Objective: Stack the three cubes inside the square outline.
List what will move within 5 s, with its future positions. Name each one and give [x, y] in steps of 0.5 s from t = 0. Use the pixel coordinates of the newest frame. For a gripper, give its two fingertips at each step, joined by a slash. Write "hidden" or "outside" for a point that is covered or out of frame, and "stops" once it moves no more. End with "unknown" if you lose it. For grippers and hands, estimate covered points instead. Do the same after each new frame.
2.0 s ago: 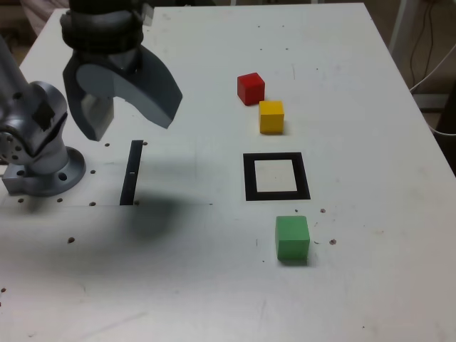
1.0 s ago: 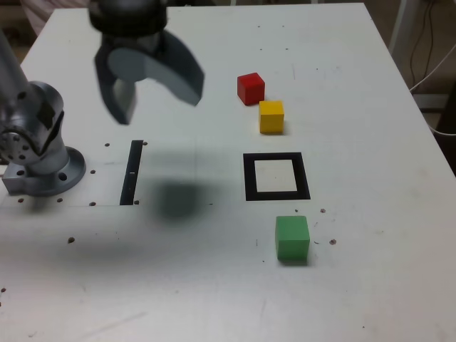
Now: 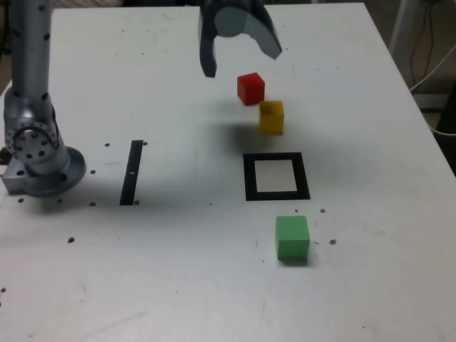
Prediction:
red cube: [251, 89] [251, 89] [251, 89] [251, 89] [251, 89] [250, 89] [247, 86] [241, 72] [235, 58] [227, 113] [241, 135]
gripper: [273, 75]/[214, 69] [270, 81]/[217, 78] [282, 86]/[231, 84] [279, 95]/[231, 93] [277, 97]/[235, 95] [266, 96]/[235, 94] [255, 98]/[236, 97] [252, 76]/[236, 76] [249, 68]/[229, 69] [239, 121]/[218, 121] [251, 143]/[231, 143]

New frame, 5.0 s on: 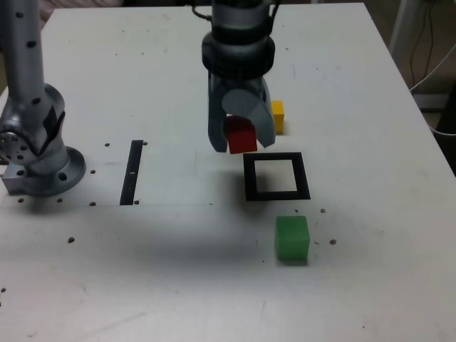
red cube: [241, 135] [259, 147] [269, 159] [273, 168] stops
gripper: [251, 143]/[231, 143] [271, 160]/[252, 159] [276, 168]/[257, 167] [303, 179]/[261, 177] [317, 171]/[257, 170] [301, 139]/[236, 139] [306, 82]/[245, 83] [299, 93]/[242, 88] [296, 119]/[249, 111] [285, 128]/[252, 123] [280, 126]/[256, 122]

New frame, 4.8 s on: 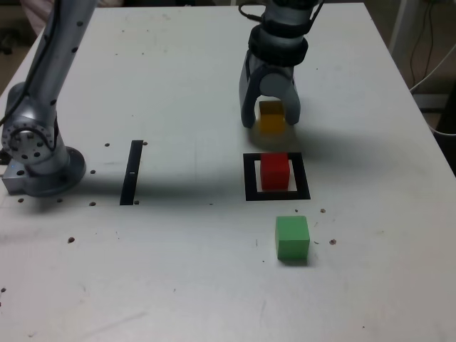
yellow cube: [271, 117] [271, 115] [271, 106] [268, 107] [264, 125] [268, 134] [271, 143] [274, 147] [274, 151] stops
gripper: [284, 127]/[254, 123] [278, 123]/[262, 121] [276, 98]/[263, 97] [267, 117]/[252, 116] [269, 133]/[255, 132] [272, 142]/[257, 141] [275, 153]/[261, 151] [307, 160]/[261, 153] [321, 162]/[256, 152] [308, 153]/[236, 145] [318, 198]/[240, 195]

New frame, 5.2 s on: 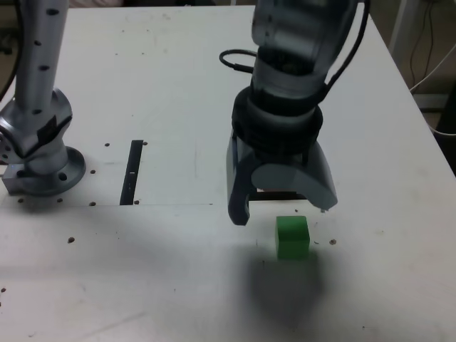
green cube: [292, 238] [292, 238] [296, 238] [303, 237] [296, 204] [281, 138] [275, 119] [272, 125] [270, 131] stops
gripper: [319, 215]/[244, 209] [328, 243]/[262, 233] [309, 257]/[265, 247] [298, 246]/[288, 245] [291, 234]/[287, 233] [279, 148]/[275, 147] [258, 121]/[254, 121] [271, 133]/[264, 132] [314, 148]/[255, 138] [324, 137]/[255, 127] [285, 101]/[215, 95]

